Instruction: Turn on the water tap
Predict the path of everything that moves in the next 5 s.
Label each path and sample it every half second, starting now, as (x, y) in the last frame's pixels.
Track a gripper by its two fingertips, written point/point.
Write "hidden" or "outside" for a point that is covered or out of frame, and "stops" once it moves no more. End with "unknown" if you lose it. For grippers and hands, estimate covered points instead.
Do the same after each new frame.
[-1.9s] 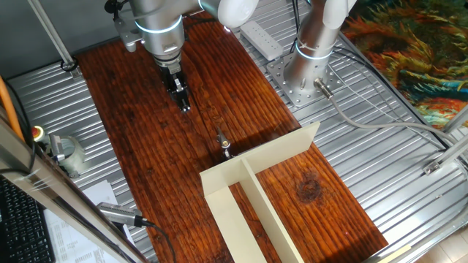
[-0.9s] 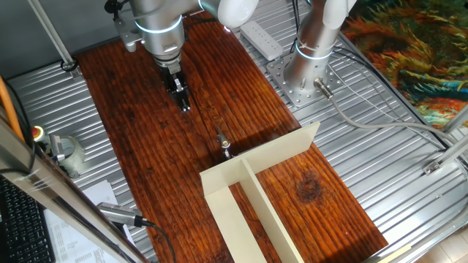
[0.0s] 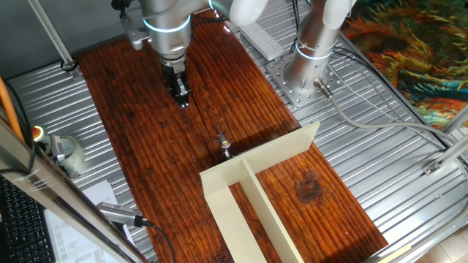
gripper: (181, 108)/(172, 90) (177, 104)/(173, 98) (174, 102)/(174, 102) stops

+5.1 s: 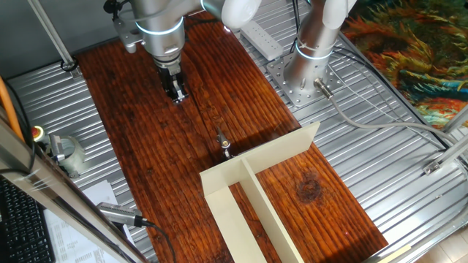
gripper: (174, 101)/(174, 101) (174, 100)/(174, 100) (174, 100)/(174, 100) (174, 100)/(174, 100) (180, 103)/(180, 103) (190, 105)/(190, 105) (197, 105)/(197, 105) stops

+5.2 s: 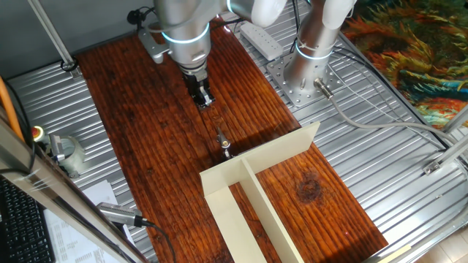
gripper: (200, 106)/(200, 106) (200, 106)/(200, 106) (215, 106)/(215, 106) (217, 110)/(217, 110) (217, 110)/(217, 110) (220, 118)/(220, 118) (226, 125)/(226, 125) (227, 126)/(227, 126) (223, 128)/(223, 128) stops

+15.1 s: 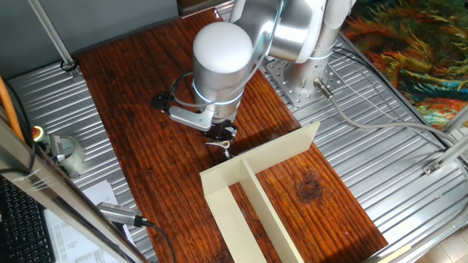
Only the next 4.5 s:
gripper: (211, 139)/(211, 139) (211, 139)/(211, 139) (211, 140)/(211, 140) (208, 140)/(208, 140) (206, 142)/(206, 142) (206, 145)/(206, 145) (206, 145)/(206, 145) (205, 141)/(205, 141) (207, 127)/(207, 127) (210, 116)/(210, 116)

